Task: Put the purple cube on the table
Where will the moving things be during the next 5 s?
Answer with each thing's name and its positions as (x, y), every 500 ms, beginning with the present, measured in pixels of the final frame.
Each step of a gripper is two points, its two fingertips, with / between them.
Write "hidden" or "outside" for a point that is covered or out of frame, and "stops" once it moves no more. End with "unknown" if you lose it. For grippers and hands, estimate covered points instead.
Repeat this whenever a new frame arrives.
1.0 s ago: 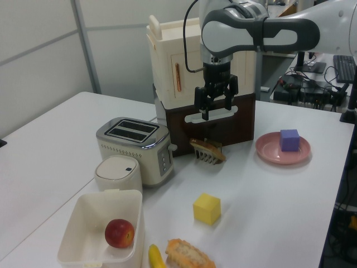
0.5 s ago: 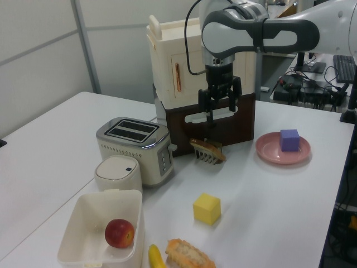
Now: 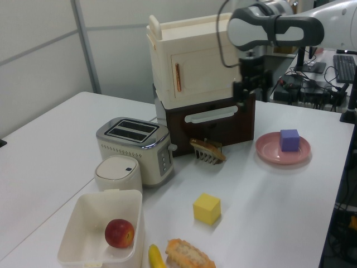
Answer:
purple cube: (289, 140) (289, 140) (289, 140) (289, 140) (287, 138) (253, 147) (218, 173) (205, 188) (208, 185) (233, 168) (240, 159)
gripper: (264, 103)/(244, 112) (295, 118)/(274, 127) (297, 128)/(283, 140) (289, 132)/(284, 146) (289, 140)/(286, 148) (259, 141)/(254, 149) (215, 174)/(205, 185) (206, 186)/(196, 198) (209, 182)/(199, 194) (238, 153)/(225, 166) (222, 155)/(207, 171)

